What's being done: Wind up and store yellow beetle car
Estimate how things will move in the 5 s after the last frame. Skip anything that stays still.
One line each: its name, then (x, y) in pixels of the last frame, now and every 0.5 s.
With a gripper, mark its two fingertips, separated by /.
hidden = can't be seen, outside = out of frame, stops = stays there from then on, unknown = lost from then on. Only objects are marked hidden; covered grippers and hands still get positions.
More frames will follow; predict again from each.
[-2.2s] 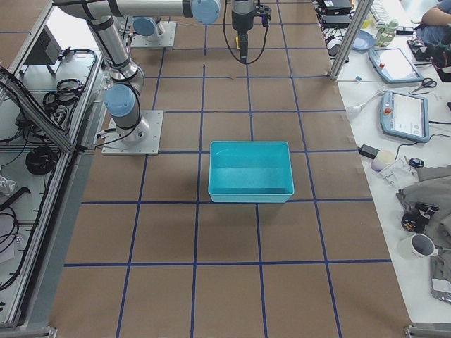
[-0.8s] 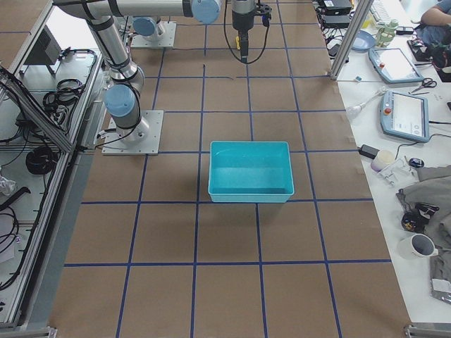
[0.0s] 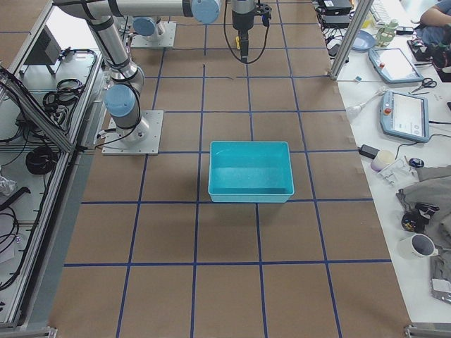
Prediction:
robot's left gripper: outside outside outside outside/(242, 1) (250, 14)/(237, 17) (246, 34)/(233, 34) (248, 40)/(236, 40) stops

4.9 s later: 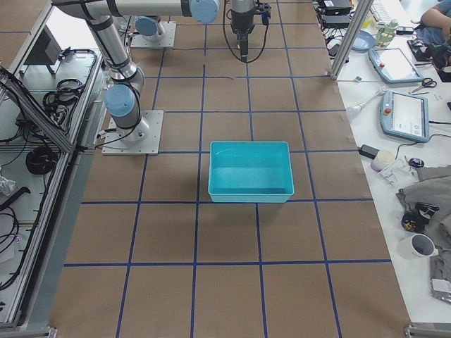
yellow beetle toy car: (241, 43) (241, 43) (241, 43) hidden hidden hidden hidden hidden hidden hidden (245, 71)
robot's left gripper: (245, 41)/(239, 40) (245, 40)/(239, 40) (246, 40)/(239, 39) (246, 37)/(240, 36) (246, 35)/(240, 35) (245, 33)/(239, 33) (245, 31)/(239, 31) (245, 30)/(239, 30) (245, 30)/(239, 31) (250, 27)/(236, 27) (250, 25)/(237, 26)

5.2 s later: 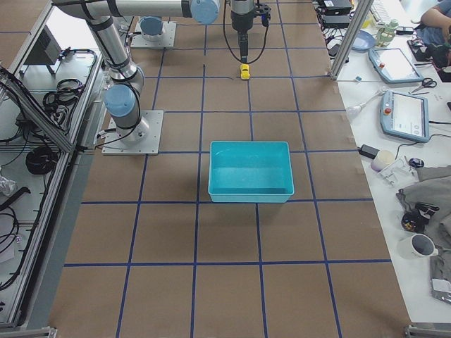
yellow beetle toy car: (245, 71) (246, 94) (248, 116) (249, 120) (249, 120) (249, 120) (249, 120) (249, 120) (251, 119) (254, 118) (256, 119)
robot's left gripper: (250, 25)/(237, 26) (251, 24)/(237, 25) (253, 9)/(242, 15) outside outside outside outside stops
robot's right gripper: (243, 49)/(244, 62) (242, 50)/(244, 63) (243, 56)/(244, 70) (247, 67)/(257, 79) (242, 87)/(258, 94) (241, 113)/(258, 120) (243, 114)/(261, 118) (241, 112)/(258, 116) (240, 116)/(258, 119) (246, 120)/(255, 122) (254, 114)/(263, 116)

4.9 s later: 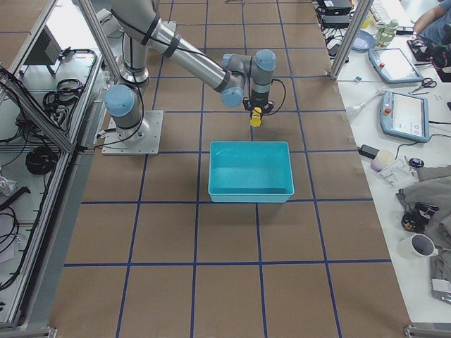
yellow beetle toy car: (256, 117) (257, 128) (257, 139) (256, 151) (249, 164) (244, 173) stops
robot's right gripper: (252, 116)/(260, 118) (262, 103)/(272, 106) (261, 125)/(272, 127) (248, 152)/(259, 153) (242, 164)/(252, 165) (238, 170)/(248, 172) (235, 164)/(256, 168) (237, 141)/(257, 150) (241, 102)/(250, 117) (245, 72)/(247, 88) (241, 59)/(240, 73)

